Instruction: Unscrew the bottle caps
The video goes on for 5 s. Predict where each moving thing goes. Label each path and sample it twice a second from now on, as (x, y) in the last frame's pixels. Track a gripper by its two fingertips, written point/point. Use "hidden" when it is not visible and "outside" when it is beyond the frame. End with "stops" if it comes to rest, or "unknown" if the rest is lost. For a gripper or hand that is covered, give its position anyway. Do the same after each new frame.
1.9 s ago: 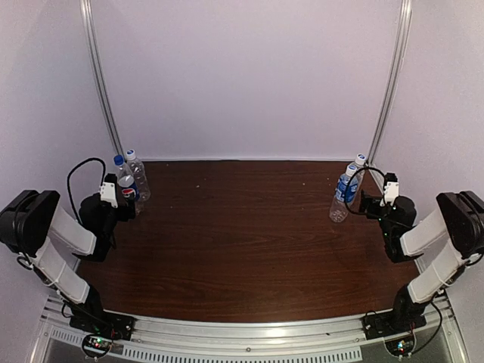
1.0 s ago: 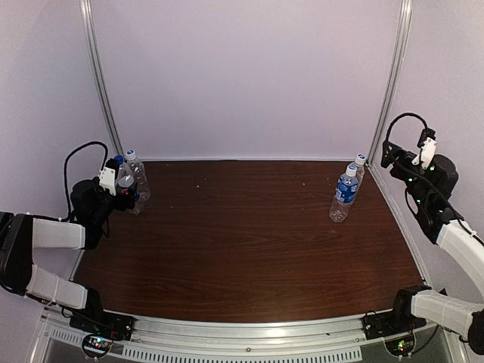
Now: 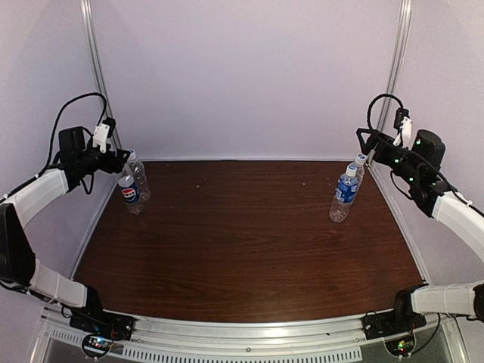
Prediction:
clear Pepsi bottle with blue label: (129, 188) (129, 188) (145, 184) (161, 180) (178, 176) (193, 179) (202, 179) (206, 173) (205, 163) (205, 153) (193, 159)
blue bottle cap: (119, 160) (119, 160) (137, 152) (156, 144) (174, 136) (185, 141) (190, 142) (196, 135) (208, 121) (220, 107) (220, 121)
robot's left gripper: (110, 147)/(129, 154) (115, 157)/(126, 160) (116, 159)/(123, 161) (127, 130)/(133, 133) (178, 134)/(181, 142) (195, 138)/(196, 148) (197, 138)/(198, 148) (181, 138)/(189, 170) (192, 155)/(206, 184) (203, 144)/(215, 163) (202, 146)/(212, 160)
robot's right gripper: (357, 131)/(377, 139) (351, 136)/(371, 143) (351, 136)/(372, 143) (293, 125)/(313, 120) (185, 189)/(202, 164) (187, 177)/(205, 152) (185, 173)/(197, 155) (191, 160)/(202, 149) (207, 123)/(220, 123) (194, 132)/(207, 131) (188, 135)/(210, 131)

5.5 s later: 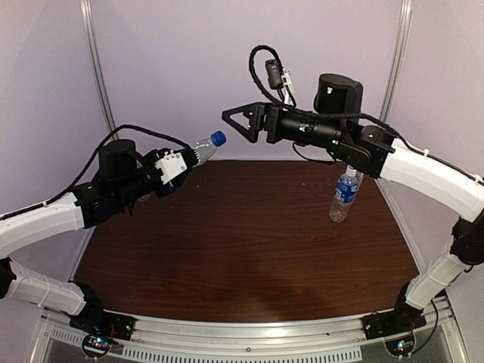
clear Pepsi bottle with blue label: (179, 167) (179, 166) (180, 169) (181, 170) (185, 181) (189, 191) (190, 192) (187, 184) (184, 178) (184, 178) (186, 186)
blue bottle cap: (219, 138) (219, 139) (221, 147) (221, 148) (224, 160) (227, 172) (226, 173) (225, 166) (223, 161) (223, 162) (225, 172)
robot's left gripper: (182, 153)/(189, 169) (180, 147)/(186, 162) (181, 152)/(186, 167) (181, 153)/(186, 167) (188, 182)/(189, 197) (194, 216)/(193, 228) (191, 179)/(194, 190) (186, 167)/(189, 177) (186, 167)/(189, 176) (186, 167)/(188, 175) (191, 184)/(192, 192)
robot's right gripper: (224, 115)/(244, 113) (211, 150)/(223, 152) (216, 143)/(226, 146) (217, 150)/(223, 151) (223, 183)/(226, 179) (227, 214)/(226, 190) (233, 156)/(248, 147) (221, 149)/(233, 152) (220, 156)/(227, 158) (220, 159)/(226, 161) (223, 176)/(227, 174)

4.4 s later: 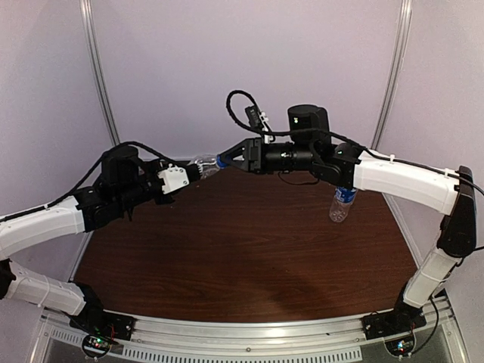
clear Pepsi bottle with blue label: (184, 178) (185, 182) (188, 207) (189, 204) (184, 183) (182, 180) (188, 196) (189, 216) (188, 217) (184, 187) (180, 179)
blue bottle cap: (223, 161) (225, 168) (225, 203) (227, 196) (222, 166) (222, 162) (227, 185) (225, 216) (223, 215) (221, 172) (220, 161)
robot's left gripper: (186, 166)/(188, 175) (189, 176)/(191, 184) (194, 219)/(193, 227) (195, 211)/(195, 218) (184, 170)/(187, 177) (183, 165)/(186, 172) (188, 177)/(190, 184) (196, 218)/(195, 226) (195, 219)/(194, 226) (186, 178)/(188, 185) (182, 168)/(185, 174)
robot's right gripper: (220, 158)/(226, 160) (222, 169)/(227, 168) (228, 219)/(227, 206) (223, 217)/(225, 172) (230, 147)/(246, 143) (215, 155)/(224, 155) (220, 168)/(225, 164) (230, 221)/(227, 209) (227, 232)/(219, 186) (228, 146)/(247, 140) (211, 156)/(222, 157)

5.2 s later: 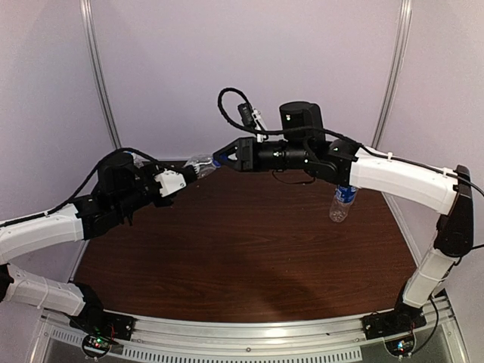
clear Pepsi bottle with blue label: (179, 178) (186, 193) (186, 194) (182, 192) (165, 177) (157, 168) (169, 176) (178, 176) (216, 161) (254, 148) (267, 165)
blue bottle cap: (219, 160) (225, 184) (236, 167) (248, 165) (265, 227) (279, 270) stops
robot's left gripper: (182, 167)/(185, 174) (192, 188)/(193, 195) (193, 224)/(192, 231) (173, 183)/(176, 188) (149, 167)/(154, 170) (159, 170)/(164, 173) (174, 178)/(176, 184) (178, 179)/(180, 185) (176, 174)/(183, 196) (165, 169)/(180, 198) (163, 170)/(179, 199)
robot's right gripper: (214, 157)/(221, 158) (221, 187)/(226, 180) (232, 226)/(228, 213) (250, 164)/(257, 158) (281, 263)/(288, 259) (256, 269)/(281, 252) (195, 144)/(219, 128) (166, 141)/(183, 127) (171, 140)/(177, 135) (254, 113)/(261, 111) (260, 136)/(267, 134)

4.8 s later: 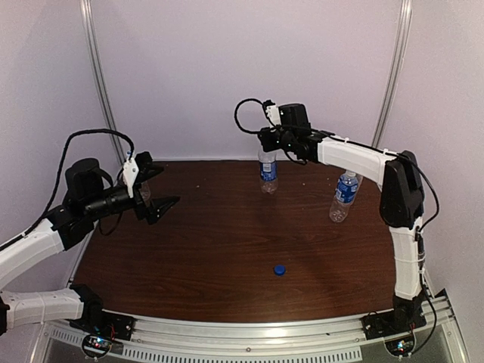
clear unlabelled bottle with white cap: (138, 177) (138, 177) (138, 177) (138, 177) (138, 177) (138, 177) (138, 177) (138, 176) (139, 169) (149, 165) (174, 173)
robot's left gripper: (163, 169)/(179, 198) (163, 170)/(178, 199) (163, 170)/(179, 199) (139, 152)/(159, 169) (89, 173)/(110, 180) (111, 180)/(129, 191) (122, 173)/(138, 182) (130, 164)/(143, 172) (133, 162)/(142, 169) (136, 135)/(141, 149) (179, 153)/(178, 173)
robot's right gripper: (260, 135)/(267, 134) (262, 137)/(269, 136) (253, 139)/(278, 136) (259, 112)/(285, 109) (263, 94)/(288, 93) (248, 106)/(274, 104) (246, 110)/(275, 105) (249, 108)/(279, 103) (249, 106)/(279, 101) (226, 125)/(252, 114) (190, 152)/(208, 127)

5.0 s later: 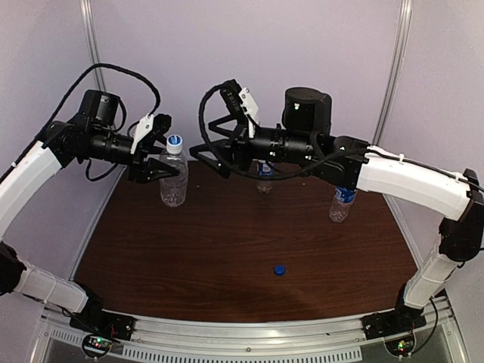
clear unlabelled bottle with white cap: (174, 173) (179, 178) (182, 183) (186, 159) (183, 167) (179, 172) (174, 163) (173, 163) (173, 163) (173, 162) (177, 174)
robot's left gripper: (179, 153)/(178, 173) (187, 156)/(187, 175) (187, 155)/(189, 184) (185, 157)/(198, 188) (187, 158)/(194, 172) (174, 165)/(179, 181) (168, 150)/(172, 166) (168, 150)/(172, 165) (168, 149)/(172, 164) (167, 148)/(171, 163) (170, 153)/(173, 168)
robot's right gripper: (190, 152)/(208, 127) (177, 159)/(187, 143) (179, 152)/(183, 147) (196, 130)/(202, 127) (201, 125)/(208, 123) (216, 127)/(236, 129) (202, 155)/(218, 158) (206, 154)/(212, 157) (205, 154)/(212, 157) (203, 159)/(212, 162) (207, 167)/(210, 167)

